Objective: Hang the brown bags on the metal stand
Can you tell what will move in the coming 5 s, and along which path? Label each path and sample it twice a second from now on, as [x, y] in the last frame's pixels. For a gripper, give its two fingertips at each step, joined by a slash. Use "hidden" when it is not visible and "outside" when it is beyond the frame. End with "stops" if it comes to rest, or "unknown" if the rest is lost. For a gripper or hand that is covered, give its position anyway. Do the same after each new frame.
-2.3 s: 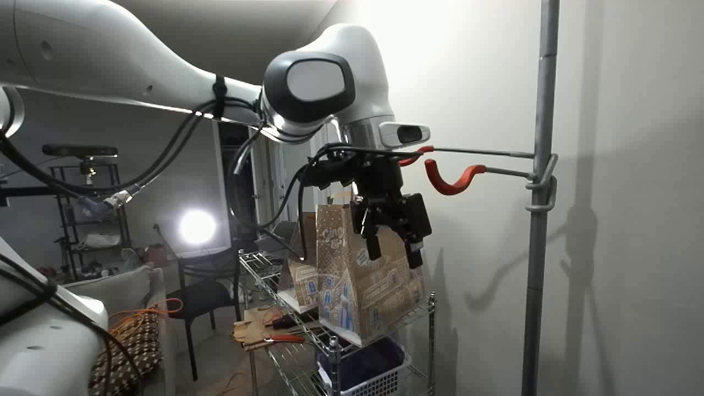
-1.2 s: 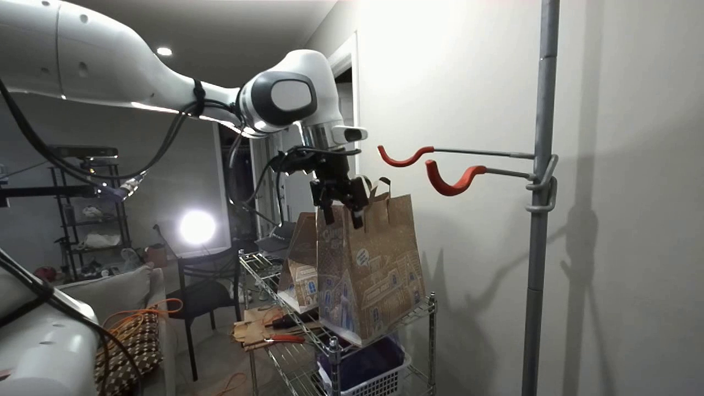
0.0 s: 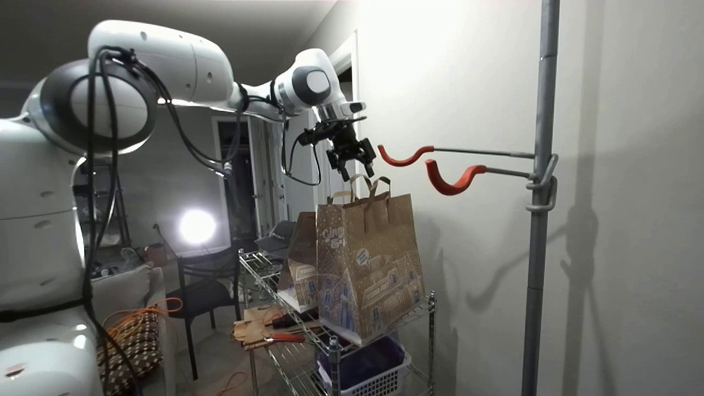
brown paper bag: [367, 265] [367, 265] [367, 265] [367, 265] [363, 267] [346, 246] [315, 237] [323, 271] [339, 306] [335, 323] [340, 329]
gripper: [371, 176]/[349, 180] [385, 174]/[363, 182] [387, 187]/[366, 193] [377, 189]/[367, 192] [359, 192]/[358, 192] [348, 169]/[347, 169] [307, 144]/[306, 144] [313, 172]/[312, 173] [329, 219]/[328, 219] [314, 223]/[313, 223] [319, 215]/[319, 214]

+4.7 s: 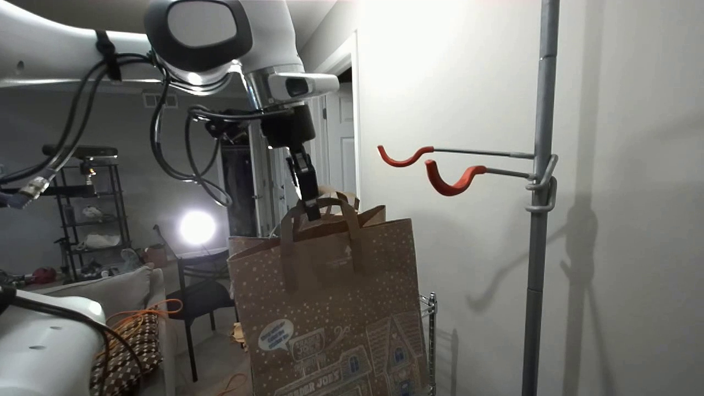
brown paper bag: [330, 328] [349, 331] [358, 332] [366, 333] [383, 329] [425, 314] [467, 298] [492, 294] [482, 311] [473, 331] [467, 340]
gripper: [315, 219]/[315, 218] [329, 208]/[329, 207] [349, 213]/[350, 213] [352, 211]/[354, 210] [356, 211]/[358, 211] [373, 185]/[376, 184] [413, 156]/[416, 155] [432, 141]/[434, 141] [445, 168]/[446, 167] [443, 177]/[449, 174] [417, 165]/[432, 157]

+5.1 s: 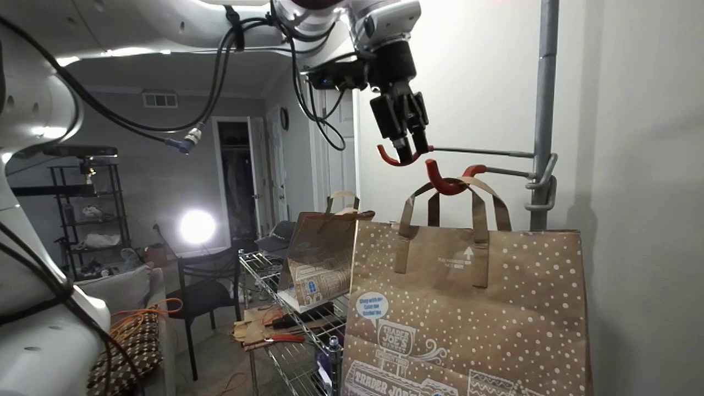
brown paper bag: [326, 257] [326, 257] [326, 257] [326, 257] [326, 257] [326, 257] [326, 258] [326, 258] [326, 259] [327, 261] [339, 262]
gripper: [410, 162]/[425, 155] [350, 175]/[373, 166] [309, 194]/[323, 186] [302, 194]/[301, 190] [343, 195]/[329, 192] [354, 189]/[335, 182] [361, 204]/[341, 196] [361, 216]/[342, 206] [354, 223]/[337, 212] [350, 226]/[342, 220] [350, 218]/[350, 218]

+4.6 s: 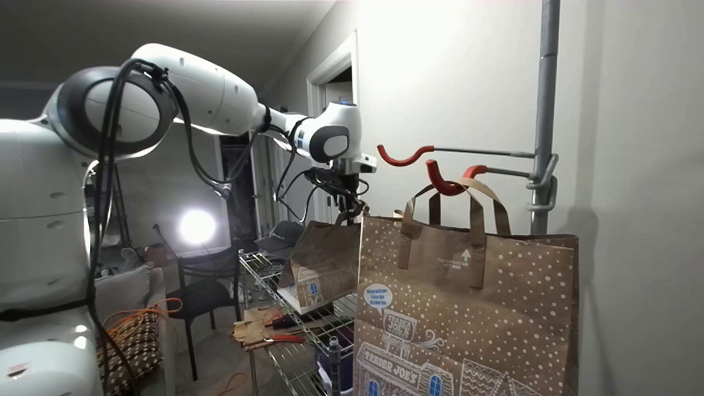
brown paper bag: [465, 340] [465, 340] [466, 340] [475, 340] [471, 341] [482, 338] [483, 340] [476, 340] stops
brown paper bag: [328, 262] [342, 262] [352, 259] [339, 234] [329, 222] [344, 227] [350, 224] [366, 232] [373, 234] stops
gripper: [350, 225]/[344, 221] [351, 216]/[350, 216] [349, 197]/[348, 197] [329, 156]/[328, 156] [331, 135]/[329, 136] [354, 135]/[352, 135] [357, 137]/[355, 137] [360, 152]/[359, 152] [370, 151]/[369, 151] [376, 147]/[375, 147] [375, 143]/[374, 143]

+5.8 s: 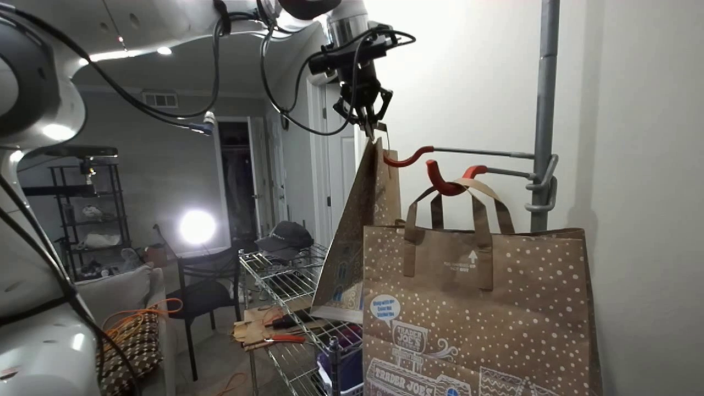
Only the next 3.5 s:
brown paper bag: [364, 235] [367, 251] [369, 267] [373, 278] [379, 280] [385, 281] stops
gripper: [373, 141]/[371, 141] [384, 153]/[383, 154] [393, 165]/[392, 165] [398, 165]/[380, 168] [399, 154]/[364, 160] [351, 163]/[327, 168] [313, 189]/[306, 188] [323, 197]/[328, 198]

